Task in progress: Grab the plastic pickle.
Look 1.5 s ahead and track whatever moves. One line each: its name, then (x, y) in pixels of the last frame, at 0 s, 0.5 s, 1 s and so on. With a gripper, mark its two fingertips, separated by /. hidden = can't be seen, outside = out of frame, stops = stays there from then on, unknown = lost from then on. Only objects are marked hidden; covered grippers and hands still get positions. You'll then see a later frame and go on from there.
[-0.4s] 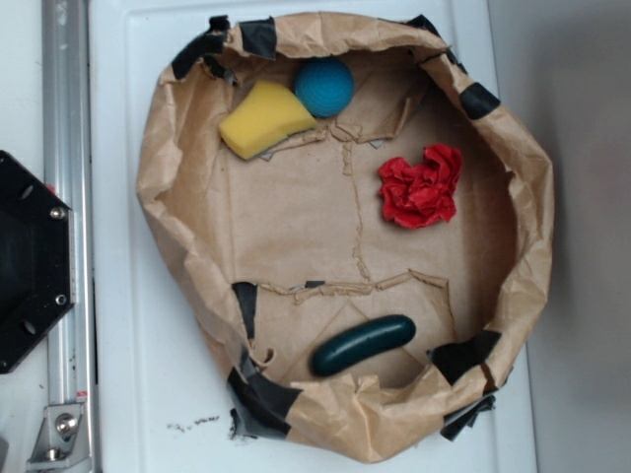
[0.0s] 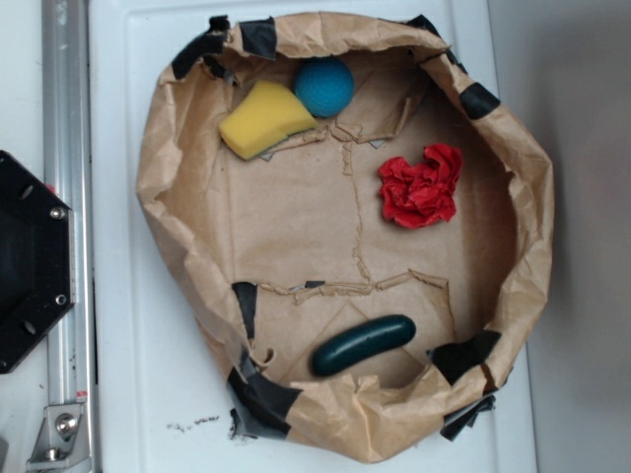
black robot gripper: outside (254, 153)/(329, 126) (345, 183)/(420, 169) (329, 316)/(400, 306)

